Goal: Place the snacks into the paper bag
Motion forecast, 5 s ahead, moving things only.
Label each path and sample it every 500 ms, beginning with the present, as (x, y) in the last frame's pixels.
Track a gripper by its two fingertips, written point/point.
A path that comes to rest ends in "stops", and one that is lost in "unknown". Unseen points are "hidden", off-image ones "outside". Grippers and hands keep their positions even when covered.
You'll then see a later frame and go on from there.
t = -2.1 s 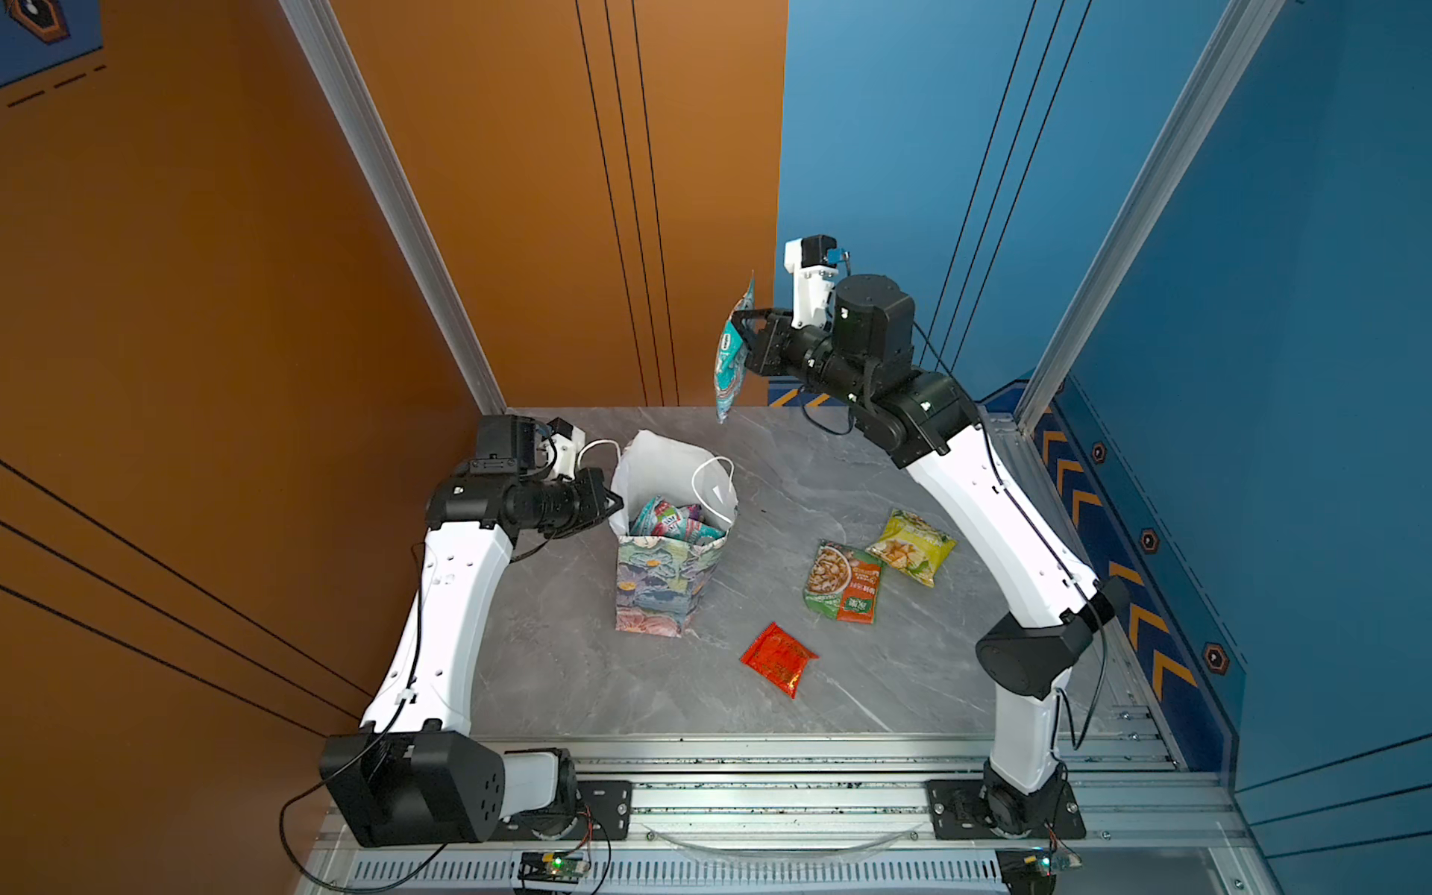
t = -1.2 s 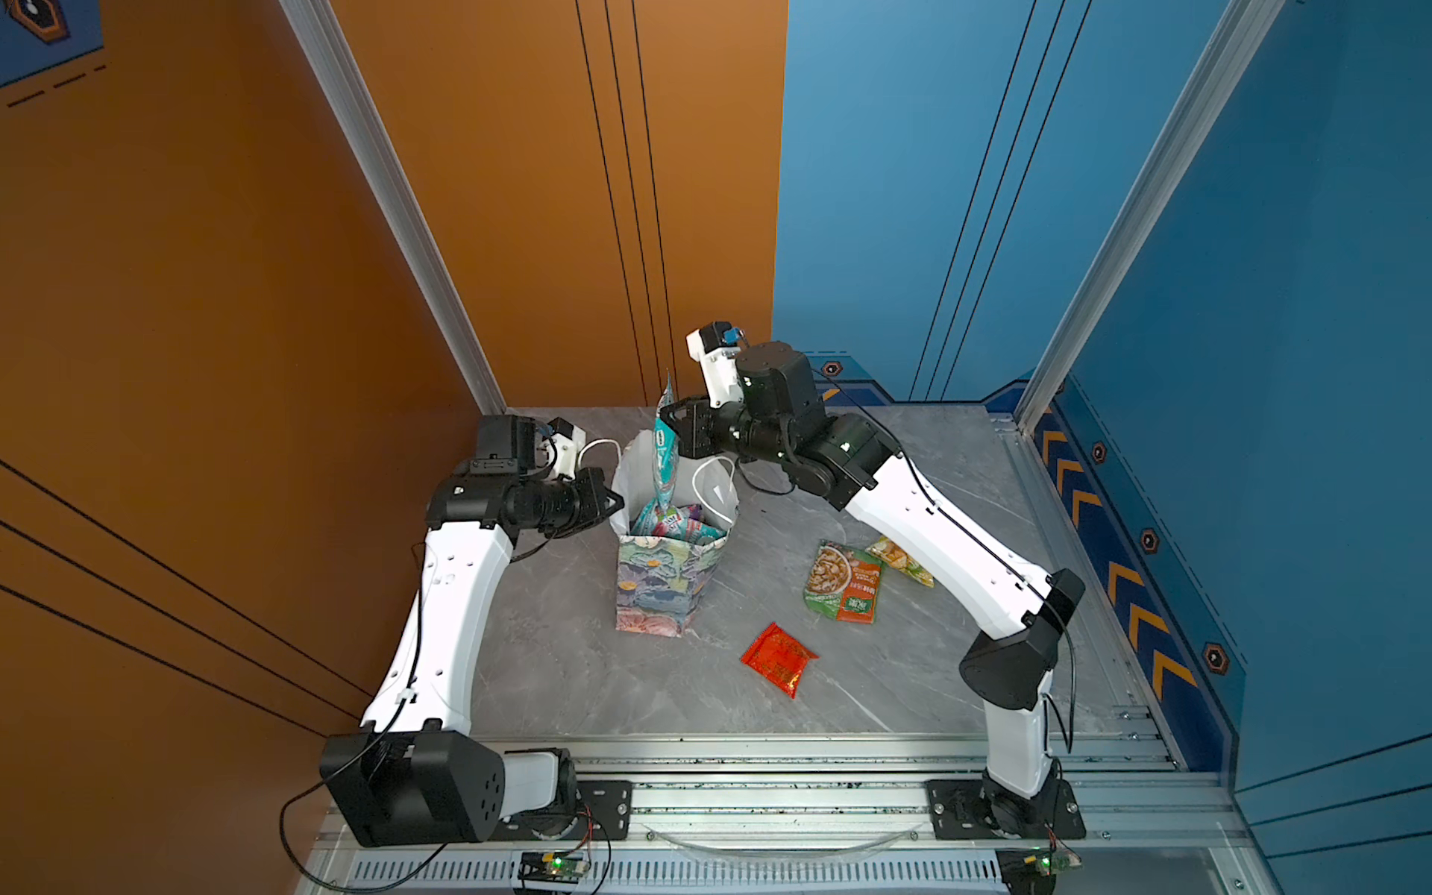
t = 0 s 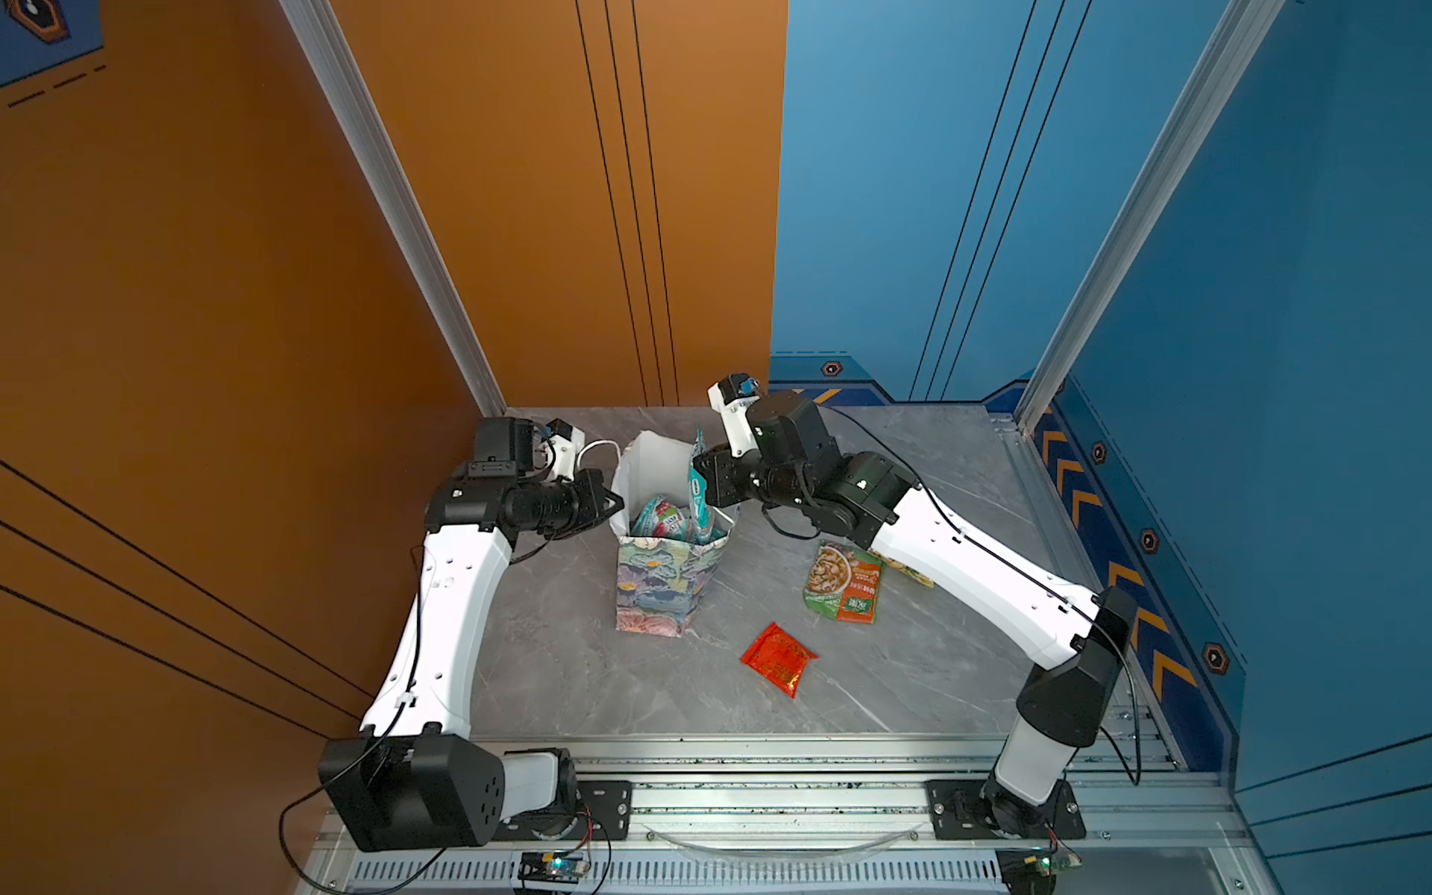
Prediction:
teal candy packet: (698, 494) (697, 498) (686, 506) (667, 513) stops
yellow chip bag: (911, 546) (911, 546) (911, 546) (911, 546) (911, 546) (911, 546) (911, 546) (911, 546) (915, 545) (916, 527) (890, 473)
right gripper: (694, 463)/(700, 456) (691, 460)/(704, 452) (677, 450)/(704, 436) (699, 454)/(731, 440) (792, 498)/(818, 481) (885, 542)/(905, 523) (923, 563)/(942, 546) (923, 569)/(943, 553) (924, 569)/(939, 558) (922, 557)/(931, 550) (896, 514)/(905, 507)

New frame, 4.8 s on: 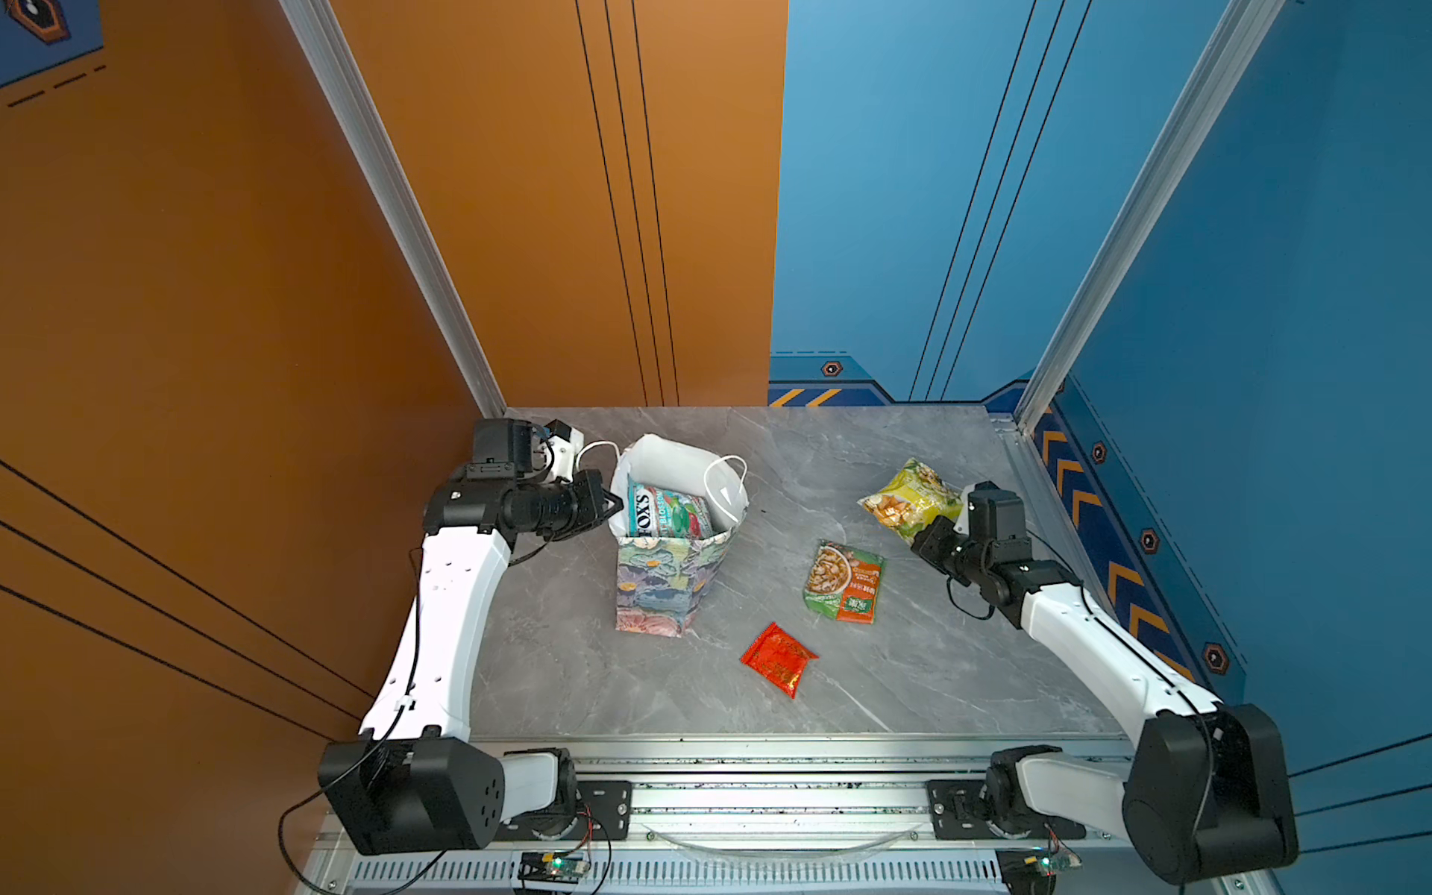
yellow chip bag: (911, 501) (859, 432) (727, 376) (647, 425) (642, 468) (650, 480) (657, 493) (665, 506) (660, 514) stops
right gripper: (915, 539)/(924, 533) (868, 477)/(877, 470) (752, 423)/(759, 416) (678, 459)/(685, 452) (676, 488)/(680, 481) (677, 480)/(690, 471) (679, 473)/(700, 460) (680, 465)/(709, 450) (655, 495)/(680, 494) (641, 511)/(663, 520) (652, 501)/(675, 517)

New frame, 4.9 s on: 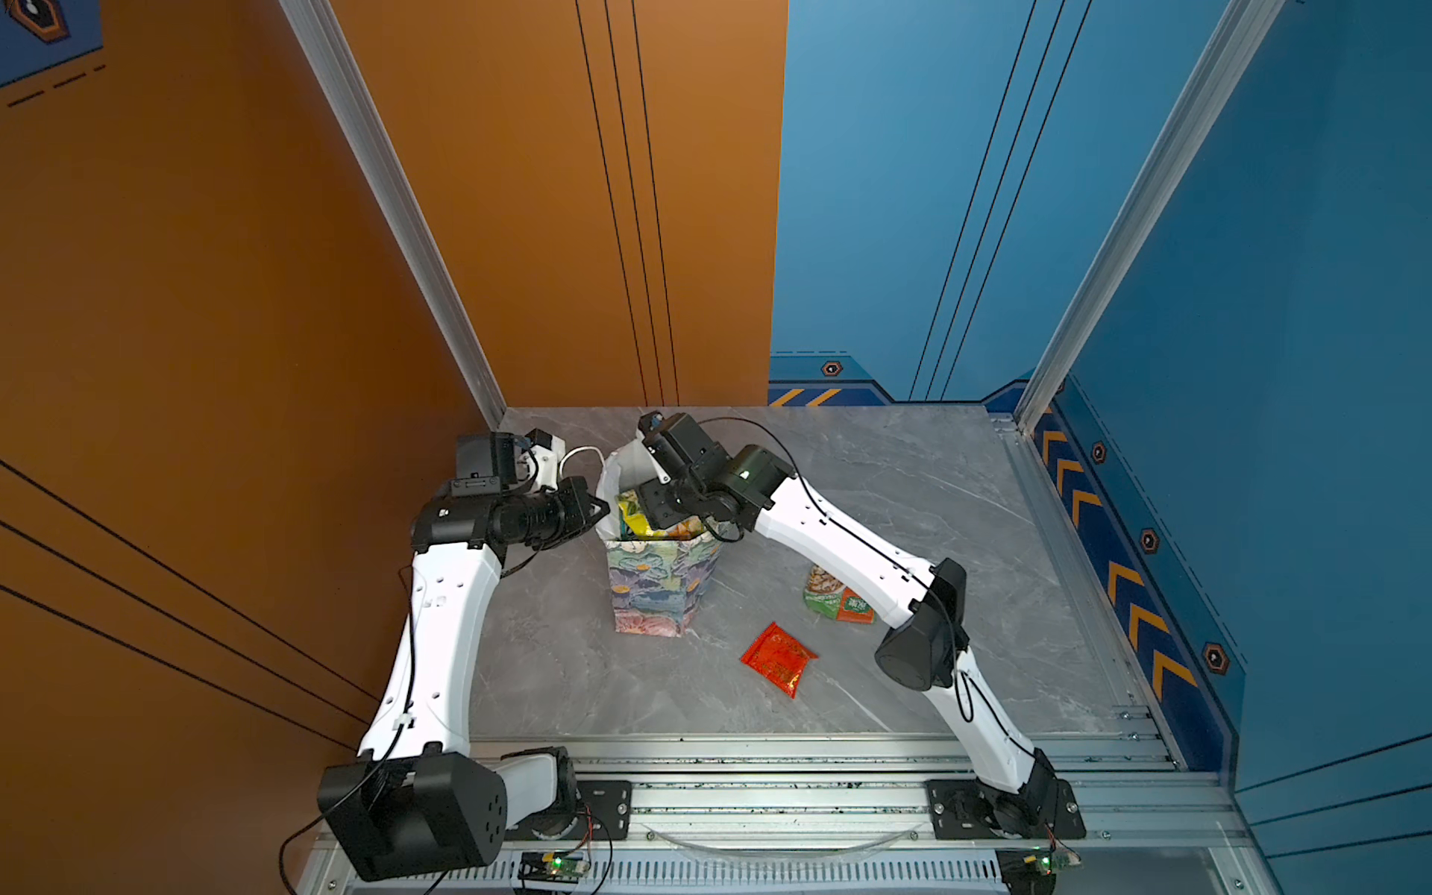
yellow chip bag: (660, 519) (680, 525) (693, 530) stops
floral paper bag: (660, 544) (675, 549) (686, 554) stops
right gripper: (642, 503)/(665, 517) (690, 491)/(716, 515) (708, 486)/(743, 517) (702, 492)/(745, 526) (723, 504)/(762, 540) (738, 517)/(774, 543) (754, 530)/(785, 546) (762, 564)/(793, 573) (766, 595)/(800, 599) (767, 614)/(803, 617) (805, 603)/(833, 608)

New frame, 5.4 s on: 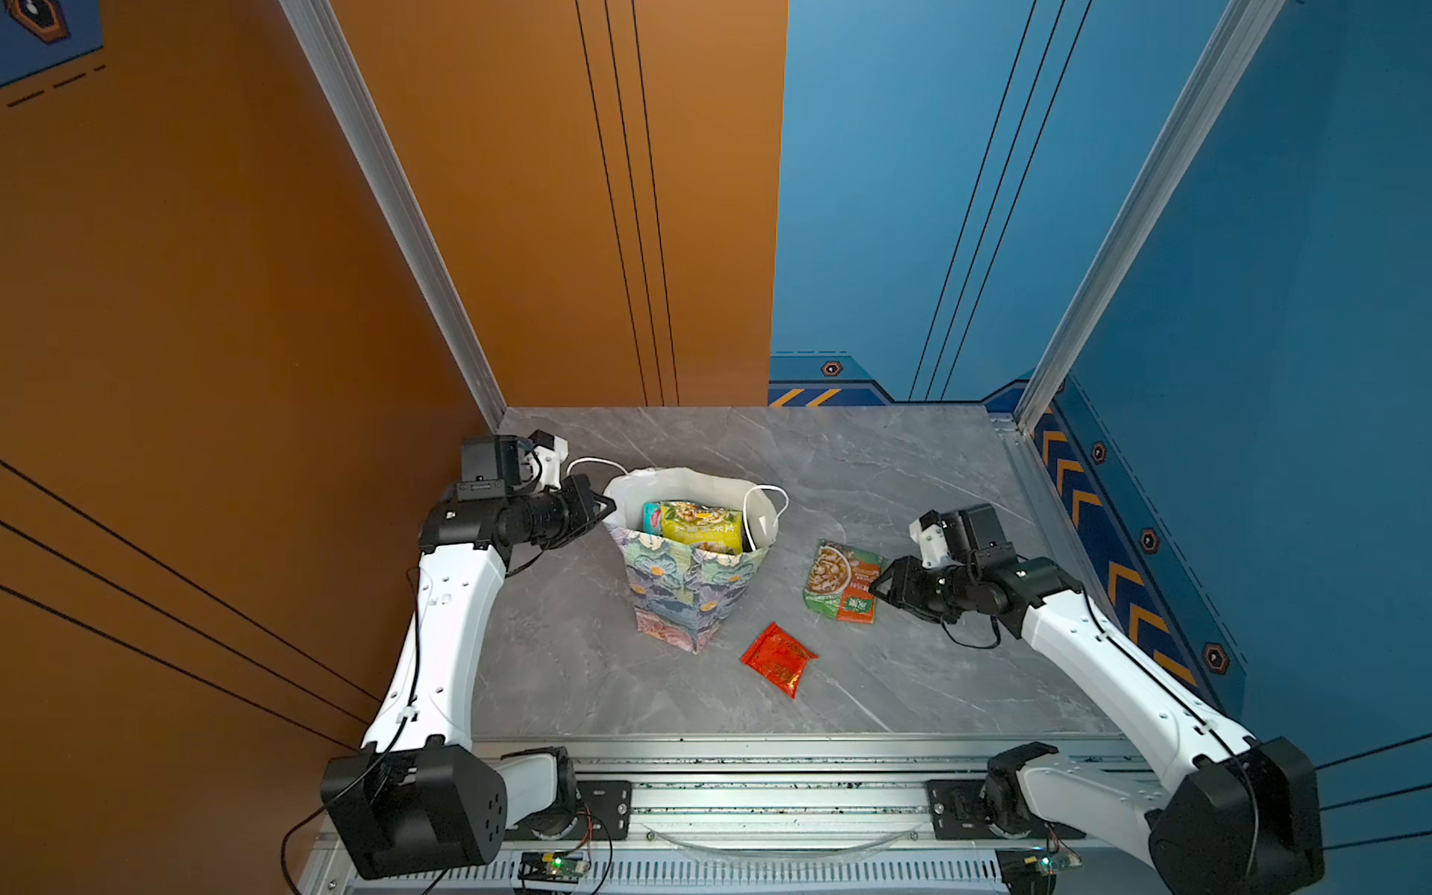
green and orange food packet: (844, 582) (844, 582) (844, 582) (849, 568) (860, 541) (841, 477) (790, 406) (711, 431) (690, 480) (686, 510) (683, 518)
right gripper: (868, 588)/(888, 593) (877, 580)/(891, 588) (867, 577)/(875, 586) (867, 563)/(873, 569) (876, 535)/(883, 540) (859, 470)/(866, 474) (810, 398)/(816, 403) (727, 417)/(733, 421) (702, 462)/(709, 467) (695, 495)/(704, 498) (731, 523)/(743, 521)

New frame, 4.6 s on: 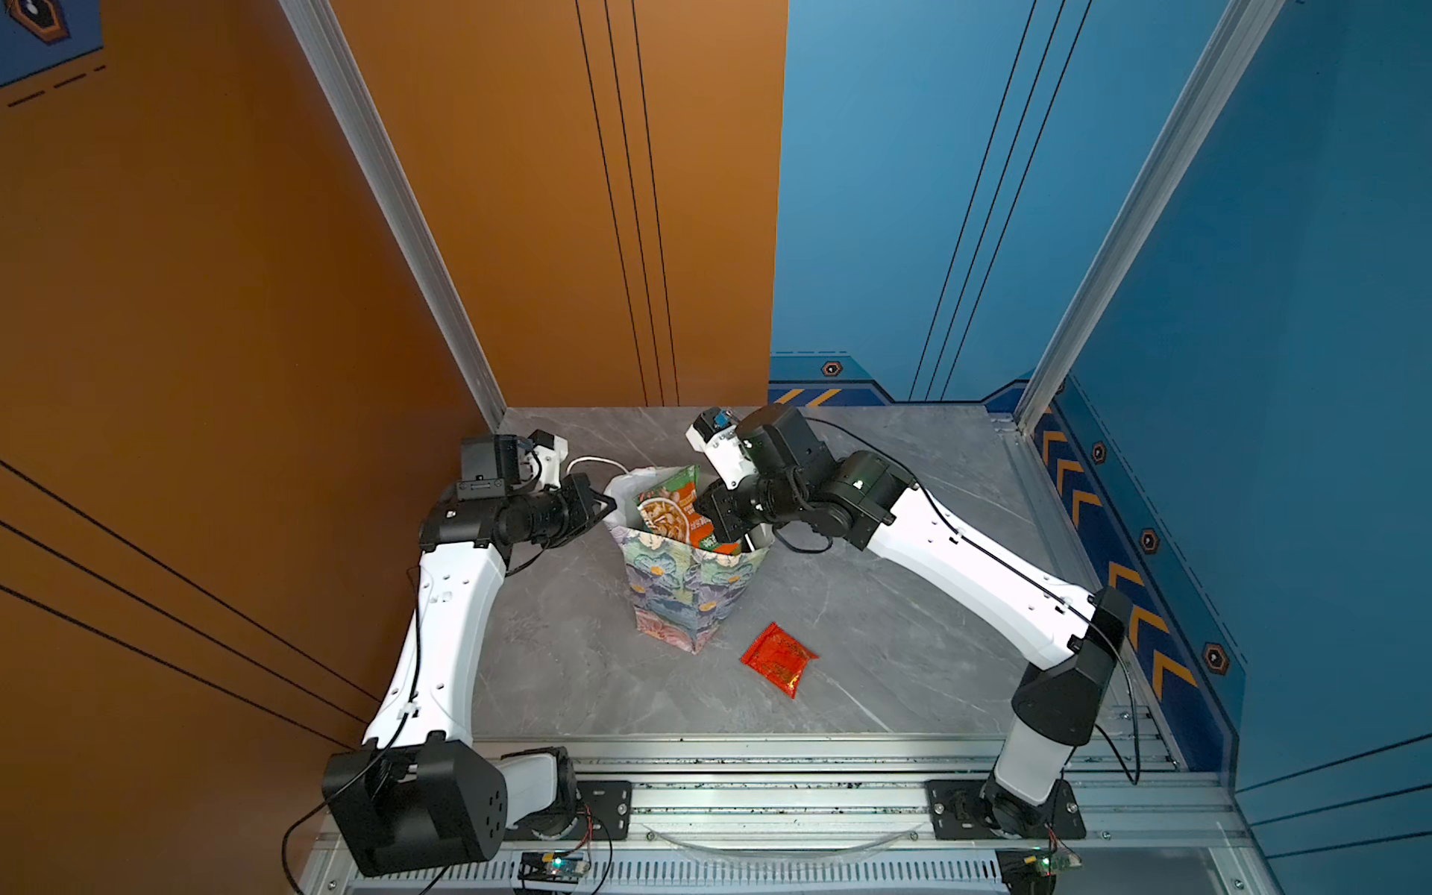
red snack packet: (779, 658) (779, 658) (779, 658) (779, 658) (779, 658) (779, 658) (775, 658) (777, 658) (830, 589) (874, 513) (817, 476)
right gripper: (694, 501)/(703, 503) (741, 528)/(753, 525) (788, 555)/(802, 547) (835, 582)/(852, 568) (817, 637)/(833, 623) (798, 660)/(812, 646) (787, 659)/(795, 651) (789, 656)/(795, 649) (843, 591)/(849, 584) (889, 514)/(896, 509) (832, 471)/(839, 467)

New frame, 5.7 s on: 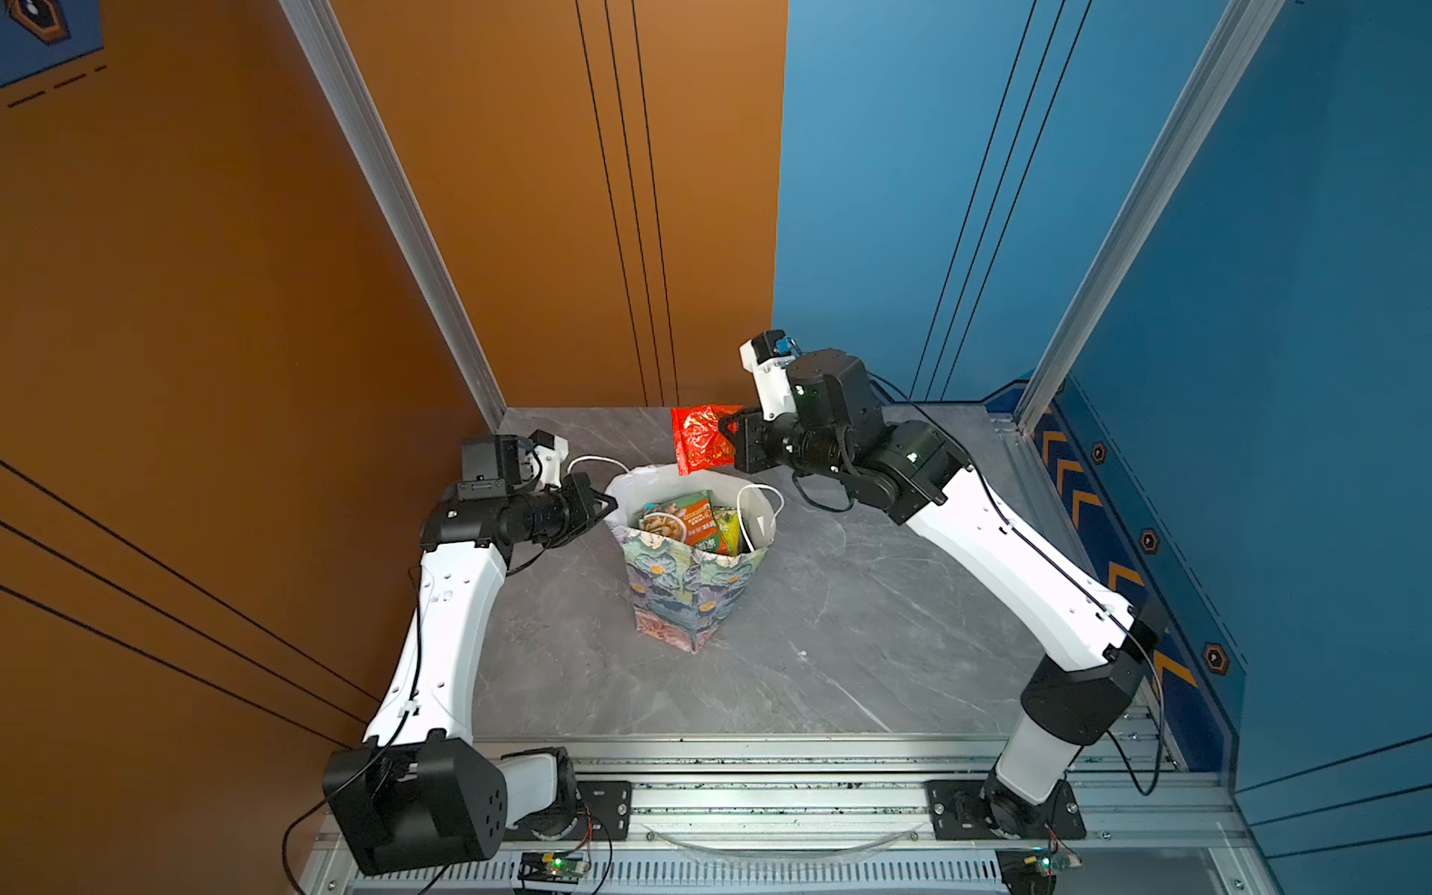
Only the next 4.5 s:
red snack packet: (705, 436) (682, 479) (678, 495) (673, 517) stops
left gripper: (615, 501)/(615, 508) (615, 501)/(615, 508) (615, 501)/(615, 508) (615, 501)/(615, 508) (615, 501)/(615, 508) (607, 480)/(628, 495) (601, 463)/(641, 485) (588, 489)/(634, 500) (548, 526)/(604, 520) (556, 536)/(612, 532)
right gripper: (718, 423)/(725, 418) (694, 462)/(701, 458) (687, 476)/(694, 471) (670, 476)/(697, 458) (679, 467)/(710, 451) (756, 456)/(788, 446) (833, 445)/(867, 443) (864, 467)/(900, 469) (904, 522)/(939, 533) (944, 534)/(980, 545)

